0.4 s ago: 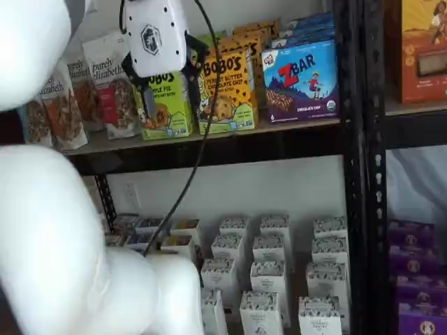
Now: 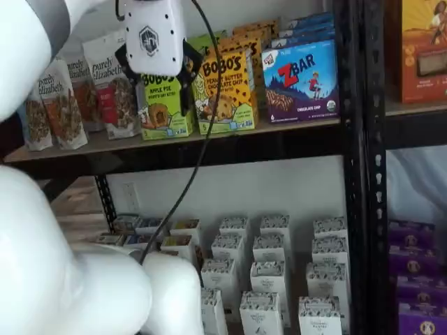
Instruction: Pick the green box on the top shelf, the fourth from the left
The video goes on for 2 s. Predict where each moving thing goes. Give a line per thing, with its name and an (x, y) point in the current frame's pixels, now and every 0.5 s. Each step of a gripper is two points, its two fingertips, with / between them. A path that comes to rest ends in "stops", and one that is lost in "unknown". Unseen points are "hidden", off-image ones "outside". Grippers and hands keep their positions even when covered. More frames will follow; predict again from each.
white gripper with black fingers: (139, 116)/(184, 116) (141, 110)/(186, 110) (137, 96)/(178, 94) (132, 89)/(172, 86) (129, 85)/(169, 82)

